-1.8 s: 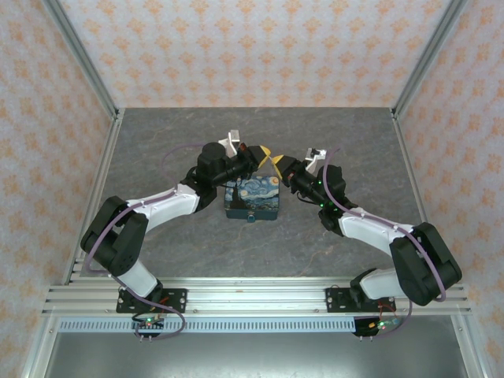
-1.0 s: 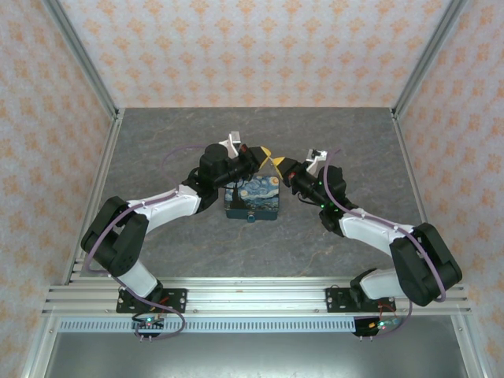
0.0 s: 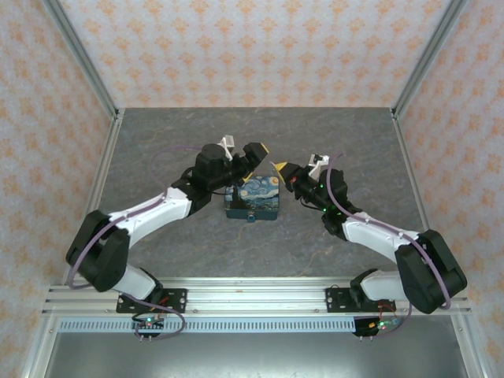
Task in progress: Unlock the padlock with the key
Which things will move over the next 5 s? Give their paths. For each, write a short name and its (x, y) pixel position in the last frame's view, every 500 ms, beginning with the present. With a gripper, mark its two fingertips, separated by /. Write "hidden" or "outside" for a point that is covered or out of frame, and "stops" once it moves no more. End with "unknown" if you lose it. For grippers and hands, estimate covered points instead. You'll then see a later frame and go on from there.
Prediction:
Starry Night tin box: (252, 198) (252, 198) (252, 198) (253, 196) (256, 192) (258, 188) (260, 187) (262, 186) stops
small silver key: (273, 165) (276, 171) (273, 176) (269, 172) stops
robot's left gripper: (254, 168)/(267, 151) (228, 199)/(249, 190) (232, 225)/(251, 225) (244, 219)/(259, 222) (253, 215)/(264, 217) (257, 209)/(267, 209) (259, 210)/(269, 210) (265, 207)/(273, 206) (261, 208)/(271, 207) (261, 206)/(272, 207) (266, 206)/(277, 206)
robot's right gripper: (278, 166)/(278, 166) (279, 173)/(279, 173) (276, 178)/(276, 178) (271, 174)/(271, 174) (269, 176)/(269, 176) stops

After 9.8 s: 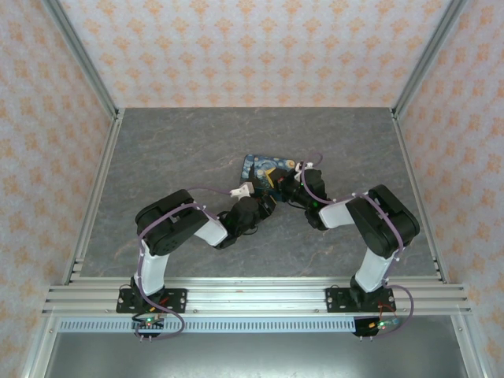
small silver key: (265, 172) (265, 172) (267, 173) (276, 183) (283, 209) (284, 213) (280, 210) (275, 207) stops
robot's right gripper: (267, 173)/(267, 173) (267, 173)/(267, 173) (267, 173)/(267, 173) (280, 184)/(280, 184) (288, 211)/(288, 211) (289, 214)/(289, 214) (283, 210)/(283, 210) (279, 208)/(279, 208) (278, 206)/(278, 206) (280, 209)/(280, 209) (279, 204)/(279, 204)

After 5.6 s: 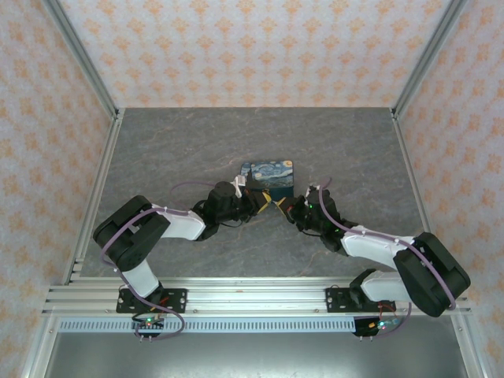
small teal padlock: (266, 195) (268, 194) (270, 193) (270, 194) (269, 195) (269, 195) (269, 195) (268, 193) (268, 191) (268, 188) (268, 185)
small silver key: (276, 202) (277, 198) (279, 193) (282, 199) (281, 202) (279, 203) (278, 202) (277, 200) (276, 197) (276, 194) (276, 191)
robot's right gripper: (279, 204)/(279, 204) (280, 202)/(280, 202) (285, 194)/(285, 194) (288, 199)/(288, 199) (285, 204)/(285, 204) (283, 204)/(283, 204) (282, 203)/(282, 203) (281, 201)/(281, 201) (280, 198)/(280, 198) (280, 195)/(280, 195) (280, 191)/(280, 191)

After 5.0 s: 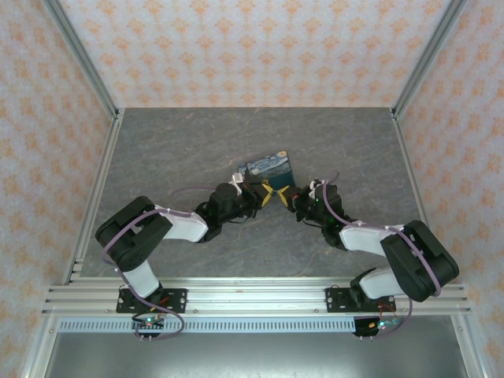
Starry Night tin box: (266, 175) (264, 175) (262, 175) (261, 175) (260, 175) (260, 177) (261, 178) (264, 180) (267, 183) (270, 184) (271, 184)
small teal padlock: (268, 185) (265, 183) (264, 183) (265, 185) (266, 187) (265, 191) (265, 195) (266, 197) (266, 198) hidden hidden
robot's left gripper: (271, 192)/(271, 191) (270, 191)/(270, 190) (268, 190)/(269, 189) (268, 192)/(269, 191) (269, 194)/(270, 193) (269, 194)/(269, 194) (267, 202)/(268, 202) (267, 203)/(267, 203) (270, 207)/(270, 207) stops
robot's right gripper: (280, 191)/(280, 191) (278, 189)/(278, 189) (276, 187)/(276, 187) (276, 189)/(276, 189) (274, 192)/(274, 192) (274, 192)/(274, 192) (270, 188)/(274, 201) (279, 201)/(288, 210) (274, 212)/(284, 211) stops

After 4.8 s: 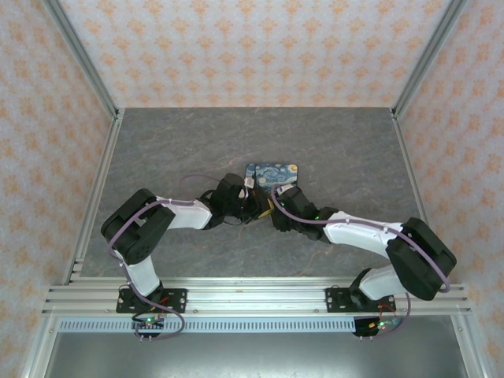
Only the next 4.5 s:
robot's left gripper: (272, 208)/(272, 208) (272, 208)/(272, 208) (271, 208)/(272, 207) (272, 209)/(272, 209) (272, 212)/(273, 212) (272, 211)/(273, 211) (272, 211)/(273, 210) (272, 210)/(273, 210) (272, 211)/(273, 210) (264, 217)/(274, 212)

